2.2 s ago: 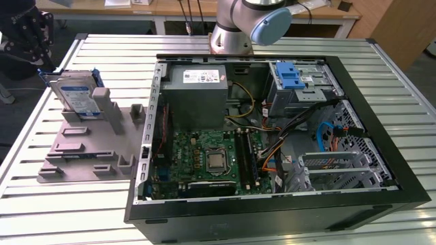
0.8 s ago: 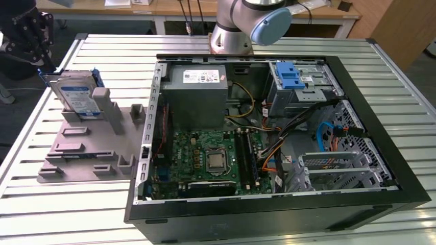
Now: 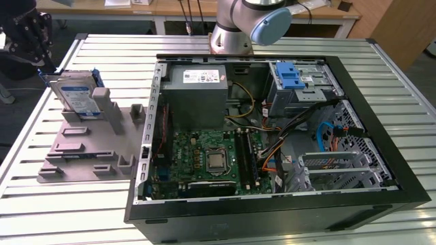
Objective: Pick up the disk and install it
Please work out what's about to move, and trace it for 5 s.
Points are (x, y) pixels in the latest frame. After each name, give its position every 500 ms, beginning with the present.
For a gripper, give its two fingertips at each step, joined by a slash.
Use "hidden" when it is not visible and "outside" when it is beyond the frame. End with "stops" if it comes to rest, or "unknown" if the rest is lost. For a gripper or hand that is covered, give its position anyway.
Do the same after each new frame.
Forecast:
gripper: (52, 73)/(50, 75) (53, 71)/(52, 73) (54, 68)/(49, 74) (56, 67)/(48, 79) (59, 68)/(49, 83) (61, 71)/(51, 86) (63, 74)/(53, 89) (64, 75)/(55, 90) (66, 78)/(57, 93) (67, 80)/(58, 94) (66, 83)/(60, 92)

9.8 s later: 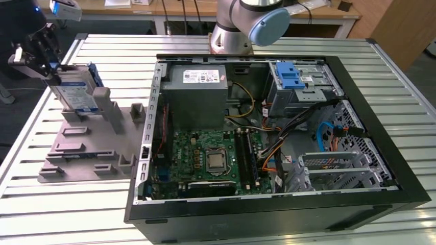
hard disk in blue caddy: (76, 90) (75, 89) (74, 88) (74, 87) (73, 86) (73, 85) (72, 84) (72, 83) (71, 81) (70, 79) (69, 77)
gripper: (61, 78)/(57, 86) (61, 77)/(56, 86) (60, 76)/(55, 84) (59, 75)/(55, 83) (59, 74)/(54, 82) (58, 73)/(53, 81) (57, 72)/(53, 80) (56, 70)/(52, 79) (55, 68)/(50, 77) (54, 66)/(49, 75) (52, 64)/(47, 73)

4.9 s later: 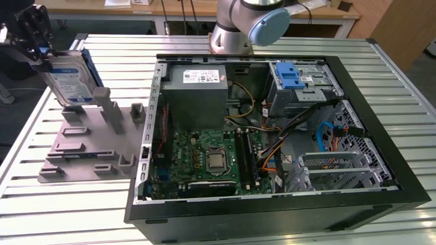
hard disk in blue caddy: (69, 78) (68, 76) (67, 74) (66, 71) (65, 69) (64, 68) (64, 67) (63, 65) (62, 64) (61, 62) (60, 60)
gripper: (53, 65)/(48, 73) (51, 63)/(46, 71) (50, 60)/(45, 69) (48, 58)/(43, 66) (47, 56)/(41, 64) (46, 54)/(41, 62) (45, 53)/(40, 61) (44, 51)/(39, 60) (44, 50)/(38, 58) (42, 48)/(37, 56) (41, 46)/(36, 55)

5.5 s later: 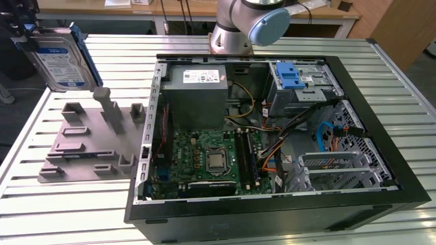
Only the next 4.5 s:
hard disk in blue caddy: (59, 59) (59, 58) (58, 57) (57, 55) (57, 54) (56, 53) (55, 51) (54, 50) (53, 48) (53, 46)
gripper: (40, 45)/(34, 53) (39, 43)/(33, 51) (38, 41)/(32, 50) (37, 40)/(31, 48) (36, 38)/(30, 46) (35, 36)/(29, 45) (34, 35)/(28, 43) (34, 34)/(27, 42) (33, 32)/(27, 40) (32, 30)/(25, 38)

